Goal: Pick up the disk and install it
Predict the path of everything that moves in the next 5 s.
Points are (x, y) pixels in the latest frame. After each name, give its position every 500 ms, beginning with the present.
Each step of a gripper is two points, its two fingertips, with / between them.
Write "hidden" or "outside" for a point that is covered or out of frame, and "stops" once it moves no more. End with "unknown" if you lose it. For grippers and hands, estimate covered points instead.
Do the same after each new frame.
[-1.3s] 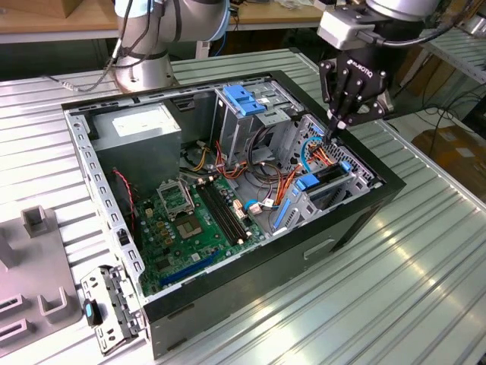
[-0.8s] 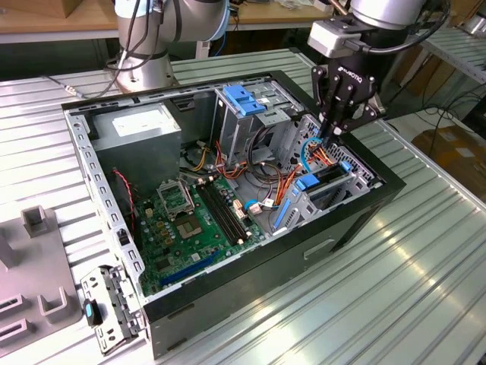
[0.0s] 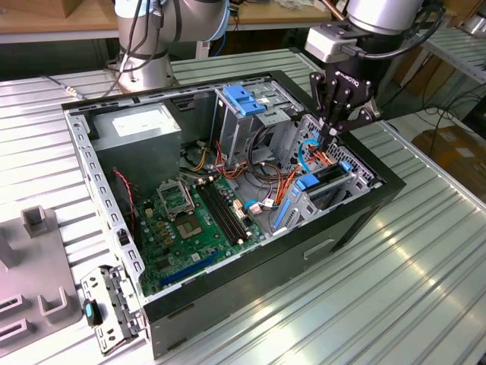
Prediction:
gripper: (325, 140)/(327, 141) (326, 142)/(326, 142) (325, 143)/(328, 146) (325, 145)/(328, 148) (325, 147)/(328, 150) (325, 148)/(328, 150) (326, 149)/(328, 152) (326, 152)/(329, 155) (329, 157)/(332, 159) (330, 159)/(333, 161) (330, 161)/(333, 164)

